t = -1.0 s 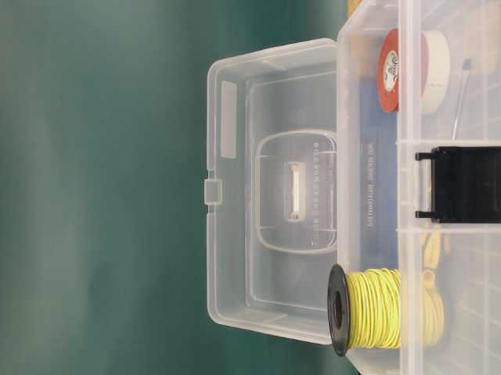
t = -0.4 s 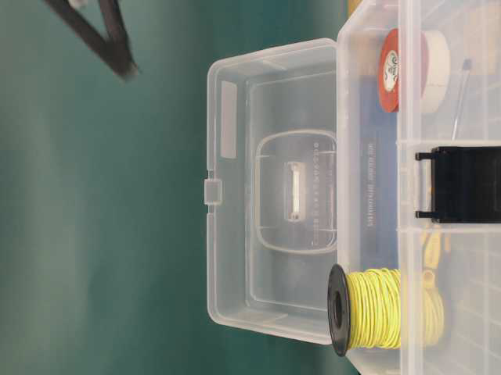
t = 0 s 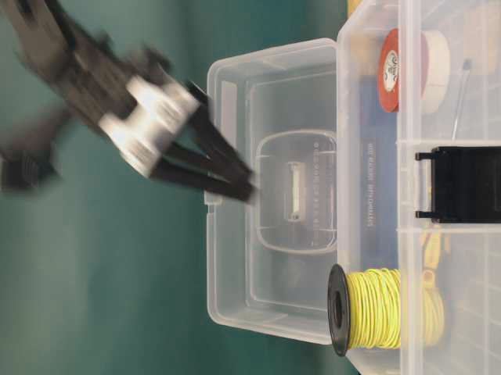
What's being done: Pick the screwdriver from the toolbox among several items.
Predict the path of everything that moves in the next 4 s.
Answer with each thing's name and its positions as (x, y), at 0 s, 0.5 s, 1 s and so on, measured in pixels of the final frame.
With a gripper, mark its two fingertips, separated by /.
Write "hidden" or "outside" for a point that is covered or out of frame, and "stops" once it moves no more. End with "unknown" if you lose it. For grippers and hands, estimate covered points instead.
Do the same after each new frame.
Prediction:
yellow and black screwdriver: (444, 192) (443, 192) (416, 189) (319, 183) (456, 236) hidden hidden hidden hidden
black robot gripper: (252, 200)/(257, 188) (401, 240)/(402, 232) (417, 233)/(413, 223) (322, 232)/(323, 221) (473, 299)/(476, 285) outside outside outside outside

